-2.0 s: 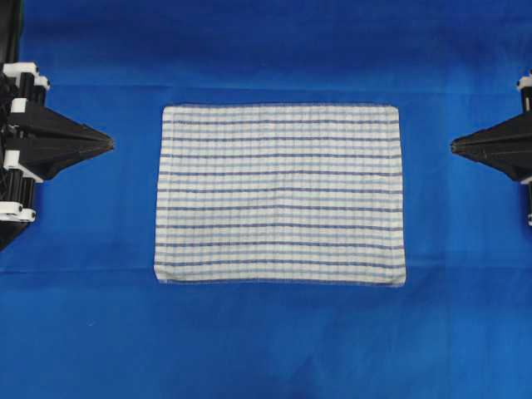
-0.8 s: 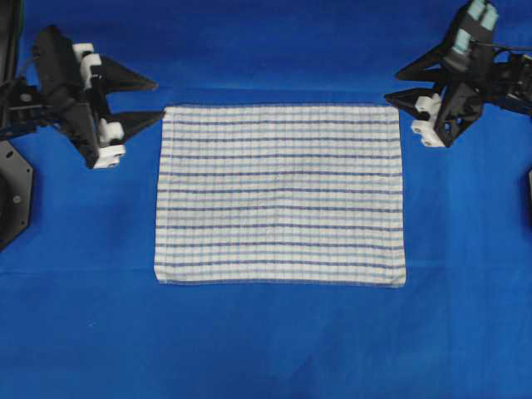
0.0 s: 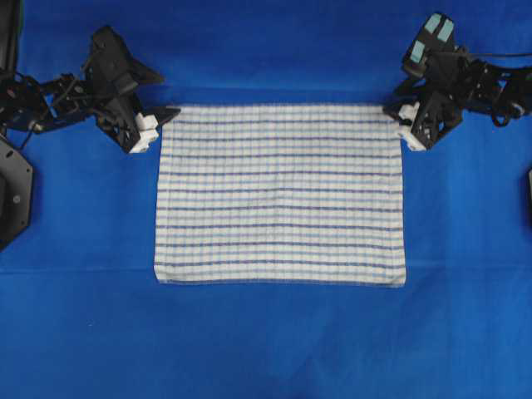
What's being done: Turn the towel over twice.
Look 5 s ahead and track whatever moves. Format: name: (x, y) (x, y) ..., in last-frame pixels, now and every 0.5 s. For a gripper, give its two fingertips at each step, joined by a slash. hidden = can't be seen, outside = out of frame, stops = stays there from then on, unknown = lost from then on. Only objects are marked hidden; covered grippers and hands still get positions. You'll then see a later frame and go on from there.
blue-striped white towel: (280, 195) (281, 192) (284, 169) (292, 88) (302, 23) (301, 38) (294, 90) (287, 140) (285, 160) (284, 164) (284, 167)
robot's left gripper: (162, 78)/(180, 113) (176, 102)/(178, 107) (171, 96)/(173, 100) (165, 2)/(168, 7) outside outside (164, 117)/(164, 123) (163, 203)/(163, 208) (164, 235)/(164, 240) (168, 214)/(167, 256) (161, 163)/(156, 217)
robot's right gripper: (381, 120)/(400, 88) (387, 111)/(394, 99) (389, 85)/(397, 73) outside outside outside (431, 124)/(437, 110) (408, 215)/(413, 201) (400, 247)/(404, 233) (393, 260)/(401, 218) (403, 203)/(406, 150)

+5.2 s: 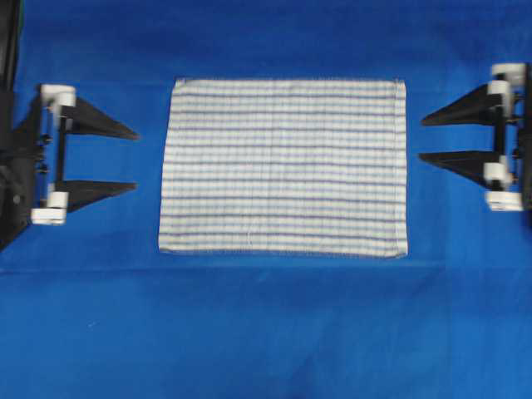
blue-striped white towel: (284, 168) (284, 168) (284, 168) (284, 168) (284, 168) (284, 167) (284, 165) (287, 122) (291, 53) (287, 84) (284, 114)
robot's left gripper: (135, 132)/(133, 189) (101, 126)/(100, 182) (108, 112)/(111, 168) (147, 62)/(164, 107) (171, 52)/(192, 89) (183, 69)/(192, 84) (185, 78)/(187, 81) (178, 33)/(180, 37) outside outside (162, 94)/(163, 99)
robot's right gripper: (425, 168)/(431, 110) (446, 174)/(447, 117) (433, 149)/(441, 96) (394, 100)/(414, 60) (388, 97)/(411, 64) (388, 93)/(403, 71) (390, 88)/(398, 77) (398, 45)/(407, 33) outside outside (426, 94)/(434, 79)

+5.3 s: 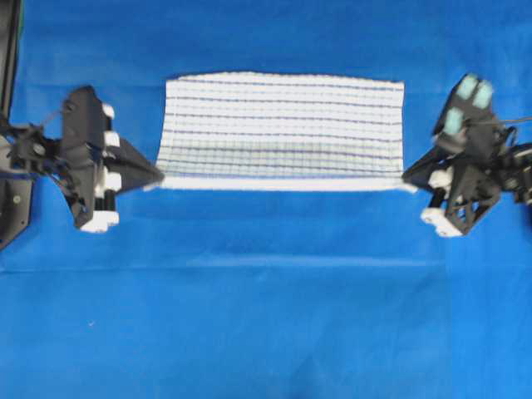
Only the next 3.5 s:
blue-striped white towel: (282, 132) (279, 169) (279, 171) (279, 173) stops
robot's left gripper: (161, 175)/(161, 179) (170, 247)/(169, 251) (169, 249)/(169, 254) (174, 222)/(168, 271) (167, 146)/(163, 203) (138, 83)/(142, 145) (129, 77)/(134, 140) (74, 84)/(81, 143)
robot's right gripper: (405, 182)/(412, 168) (391, 252)/(397, 239) (390, 254)/(396, 240) (380, 255)/(396, 208) (394, 180)/(411, 122) (444, 138)/(464, 77) (450, 133)/(470, 72) (483, 126)/(502, 74)

